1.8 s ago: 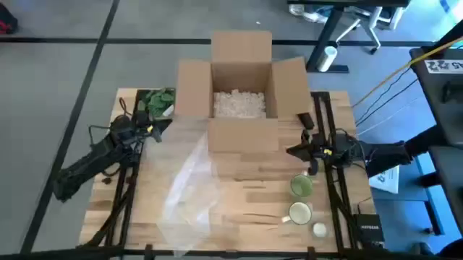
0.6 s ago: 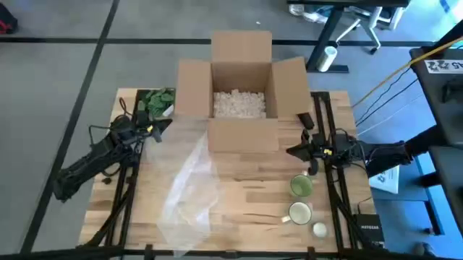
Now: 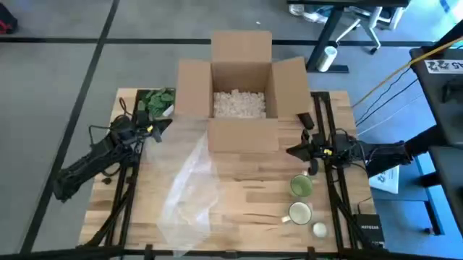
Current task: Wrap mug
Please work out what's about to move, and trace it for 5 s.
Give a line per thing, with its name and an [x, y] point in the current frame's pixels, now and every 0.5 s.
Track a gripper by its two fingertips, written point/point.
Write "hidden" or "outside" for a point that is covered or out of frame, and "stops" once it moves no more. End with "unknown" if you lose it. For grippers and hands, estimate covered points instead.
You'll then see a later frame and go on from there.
left gripper: [172, 121]/[172, 119] [172, 121]/[172, 119] [172, 121]/[172, 119] [172, 121]/[172, 119] [172, 121]/[172, 119] [172, 121]/[172, 119] [172, 121]/[172, 119] [172, 121]/[172, 119] [174, 126]/[174, 125] [172, 131]/[172, 129] [181, 141]/[181, 139]
right gripper: [286, 150]/[286, 152] [286, 150]/[286, 152] [286, 150]/[286, 152] [286, 150]/[286, 152] [286, 151]/[286, 153] [286, 153]/[286, 155] [283, 160]/[283, 162] [286, 175]/[286, 176] [296, 181]/[295, 182] [307, 178]/[306, 180] [314, 174]/[306, 182]

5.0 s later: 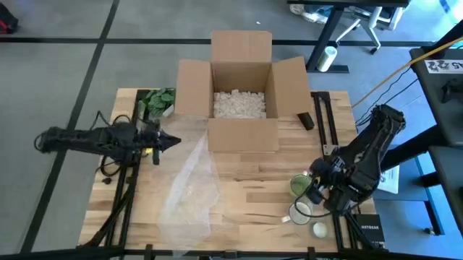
green mug: [301, 186] [301, 186] [301, 186] [302, 186] [300, 181] [281, 178] [244, 179] [209, 185] [188, 201] [186, 206] [202, 207]
left gripper: [181, 141]/[181, 139] [188, 158]/[188, 156] [192, 171]/[192, 170] [192, 172]/[192, 170] [185, 166]/[185, 164] [178, 161]/[178, 160] [174, 159]/[174, 158] [171, 158]/[171, 157] [170, 158]/[170, 156] [170, 156]/[170, 155] [169, 168]/[169, 166]
right gripper: [314, 174]/[306, 182] [314, 174]/[304, 184] [312, 176]/[302, 186] [309, 179]/[305, 183] [306, 175]/[304, 177] [286, 171]/[284, 173] [248, 172]/[247, 174] [212, 177]/[212, 179] [190, 190]/[191, 192] [189, 195]/[190, 197] [203, 197]/[203, 199]

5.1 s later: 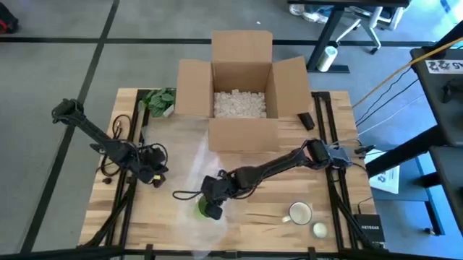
green mug: [206, 207] [225, 201] [218, 199] [198, 206] [211, 207] [223, 203] [231, 200] hidden hidden hidden [218, 189]
clear bubble wrap sheet: [192, 182] [201, 183] [202, 183] [202, 183] [204, 184] [209, 185] [214, 183] [222, 175] [222, 178] [222, 182] [221, 186]
left gripper: [169, 170]/[169, 169] [174, 188]/[174, 187] [173, 179]/[173, 177] [170, 169]/[170, 168] [172, 178]/[172, 177] [174, 185]/[174, 184] [176, 191]/[176, 190] [179, 196]/[179, 195] [179, 196]/[179, 194] [179, 198]/[179, 197] [181, 211]/[181, 209]
right gripper: [206, 197]/[206, 199] [226, 192]/[225, 194] [221, 191]/[219, 193] [202, 198]/[202, 200] [216, 199]/[215, 201] [229, 195]/[227, 197] [239, 189]/[237, 191] [247, 178]/[245, 181] [237, 176]/[235, 178] [228, 175]/[226, 178] [224, 180]/[222, 182]

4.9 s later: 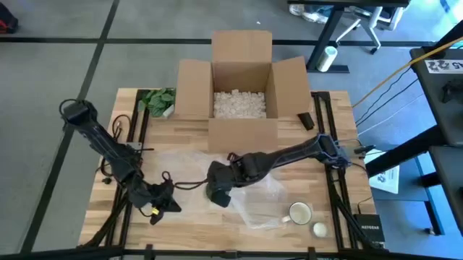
left gripper: [181, 211]/[182, 209] [180, 210]/[180, 209] [175, 217]/[176, 215] [173, 218]/[174, 217] [178, 212]/[179, 210] [181, 201]/[182, 199] [177, 185]/[178, 183] [172, 174]/[172, 172] stops
right gripper: [224, 181]/[222, 183] [225, 177]/[223, 179] [227, 173]/[225, 177] [228, 170]/[223, 180] [230, 171]/[222, 183] [242, 187]/[234, 198] [261, 211]/[255, 219] [267, 215]/[263, 220] [264, 207]/[263, 209] [263, 201]/[263, 204] [256, 191]/[257, 193]

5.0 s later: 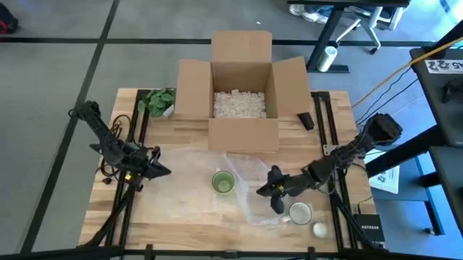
left gripper: [171, 173]/[171, 171] [172, 170]/[172, 169] [174, 166]/[174, 164] [176, 160]/[176, 159] stops
right gripper: [256, 191]/[257, 193] [269, 176]/[269, 178] [273, 174]/[273, 179] [275, 176]/[273, 183] [278, 175]/[276, 189] [277, 173]/[276, 188] [278, 169]/[277, 182] [281, 172]/[279, 181] [278, 176]/[277, 179] [272, 181]/[272, 182] [252, 177]/[252, 178]

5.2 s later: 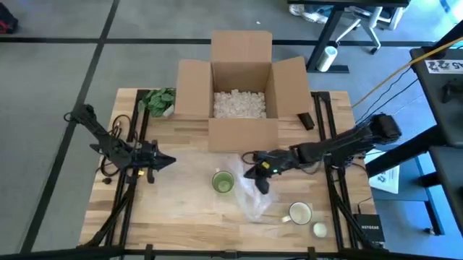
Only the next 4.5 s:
clear bubble wrap sheet: [218, 184] [207, 185] stops
left gripper: [176, 160]/[176, 159] [176, 160]/[176, 159] [177, 161]/[177, 160] [178, 164]/[178, 163] [179, 167]/[179, 166] [183, 173]/[183, 172] [190, 184]/[190, 183] [197, 183]/[197, 182] [202, 181]/[202, 180] [201, 185]/[201, 183]
right gripper: [244, 176]/[244, 177] [226, 179]/[226, 181] [221, 181]/[221, 183] [221, 182]/[221, 183] [220, 182]/[220, 183] [220, 182]/[220, 183] [220, 181]/[220, 184] [218, 175]/[219, 184] [219, 182]/[220, 193] [216, 184]/[216, 194]

